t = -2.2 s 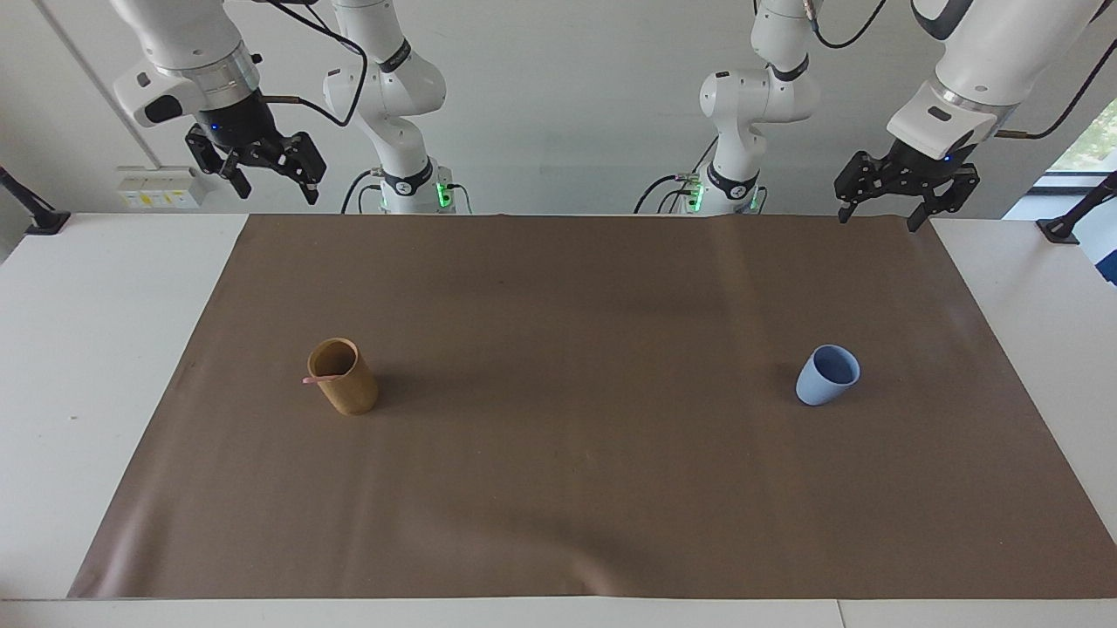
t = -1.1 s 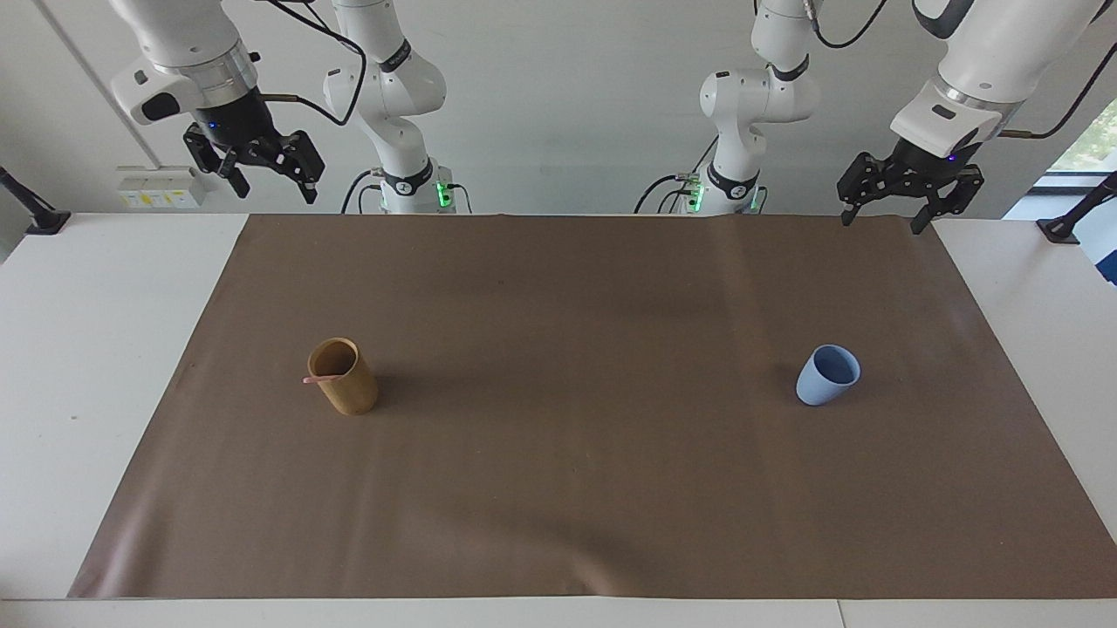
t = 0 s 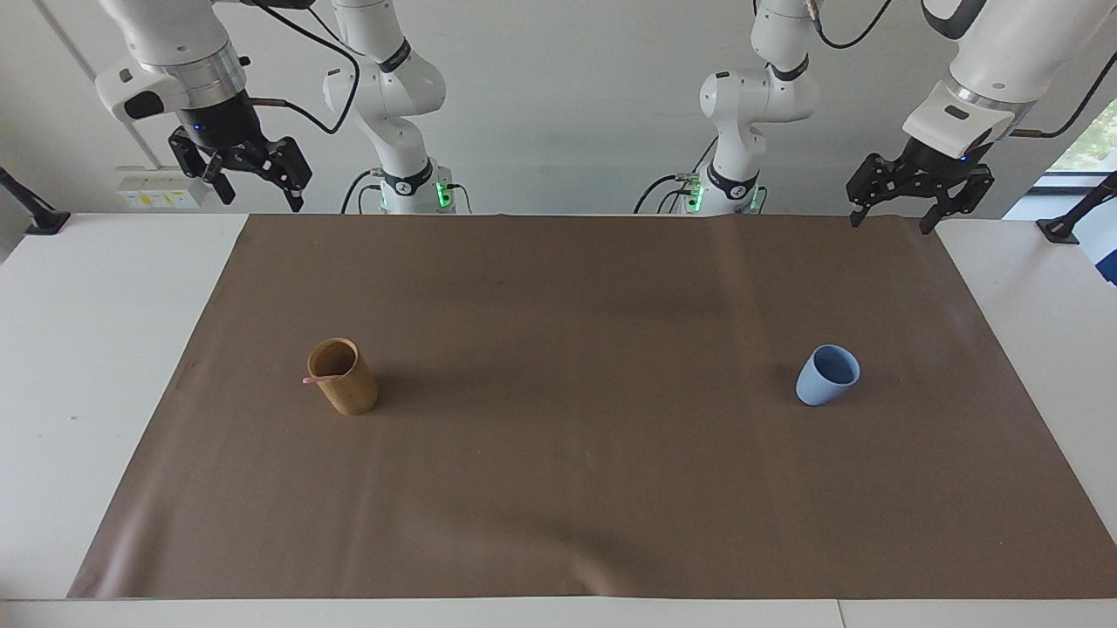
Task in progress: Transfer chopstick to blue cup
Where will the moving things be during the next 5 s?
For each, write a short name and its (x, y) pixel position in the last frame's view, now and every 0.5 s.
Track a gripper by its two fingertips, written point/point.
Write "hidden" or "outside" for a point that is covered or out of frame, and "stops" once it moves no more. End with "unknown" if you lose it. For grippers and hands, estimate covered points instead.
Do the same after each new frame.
pink chopstick: (333, 379) (333, 379) (333, 379) (333, 379) (333, 379) (333, 379) (333, 379) (331, 377) (325, 369) (309, 315) (305, 291)
blue cup: (827, 375) (827, 375) (827, 375) (827, 375) (827, 375) (827, 375) (808, 370) (736, 357) (634, 339) (588, 332) (586, 337)
robot's left gripper: (859, 222)/(924, 229) (872, 227)/(938, 232) (876, 287)/(936, 291) (848, 351)/(900, 353) (845, 371)/(893, 372) (836, 379)/(867, 380) (840, 380)/(843, 380) (742, 362)/(744, 362) (646, 340)/(648, 340) (603, 333)/(605, 333) (596, 339)/(608, 339)
robot's right gripper: (232, 201)/(296, 208) (232, 209)/(296, 216) (245, 271)/(309, 276) (269, 341)/(331, 342) (285, 364)/(345, 364) (292, 380)/(334, 379) (306, 383)/(323, 382) (311, 383)/(316, 382) (303, 374)/(309, 374) (285, 310)/(292, 310) (286, 287)/(293, 287)

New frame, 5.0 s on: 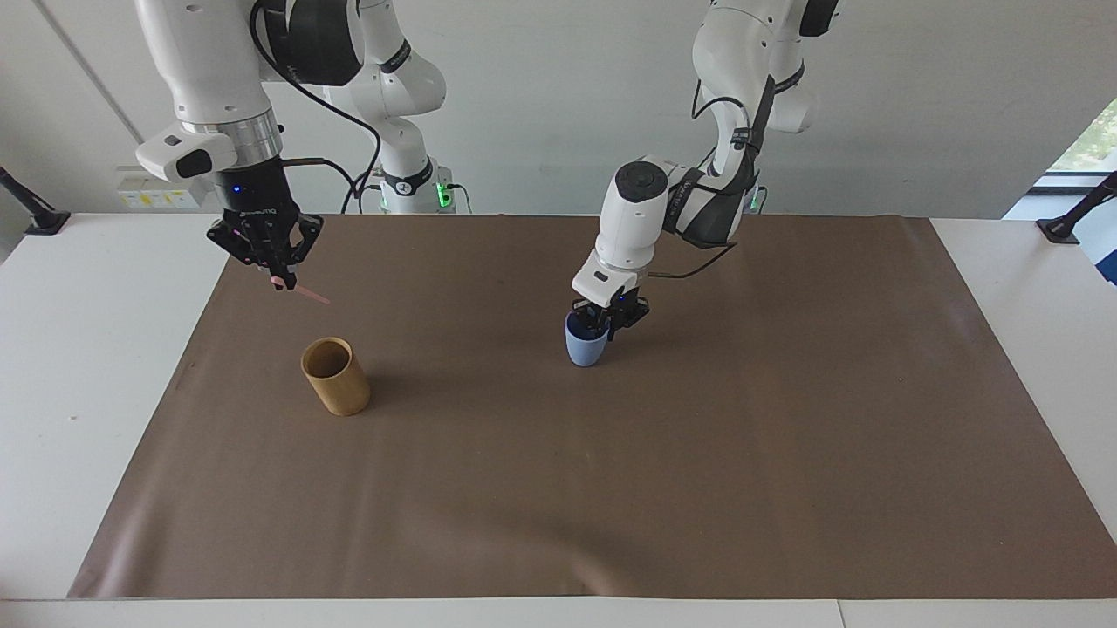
pink chopstick: (302, 291) (336, 290) (399, 288) (513, 284) (570, 297) (587, 316) (591, 319) (596, 307) stops
robot's left gripper: (598, 339)/(606, 339) (584, 334)/(630, 334) (675, 320)/(728, 322) (781, 292)/(839, 295) (843, 239)/(905, 241) stops
robot's right gripper: (283, 287)/(290, 286) (306, 286)/(312, 286) (379, 286)/(385, 285) (511, 276)/(517, 275) (582, 300)/(588, 299) (582, 314)/(588, 313) (586, 327)/(593, 326) (563, 326)/(613, 317) (498, 301)/(561, 296) (372, 248)/(434, 258) (311, 213)/(370, 228)

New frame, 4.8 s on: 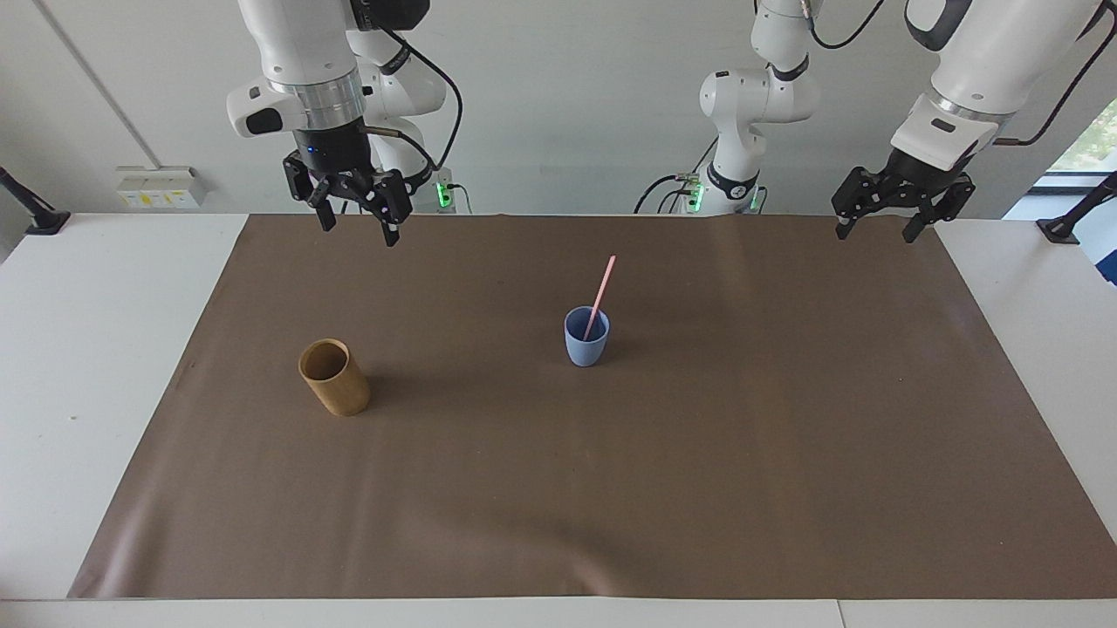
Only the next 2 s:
robot's left gripper: (844, 235)/(907, 237) (844, 234)/(906, 237) (850, 214)/(914, 216) stops
robot's right gripper: (334, 229)/(393, 243) (267, 203)/(326, 217) (243, 202)/(303, 214) (246, 183)/(307, 194) (246, 186)/(310, 192)

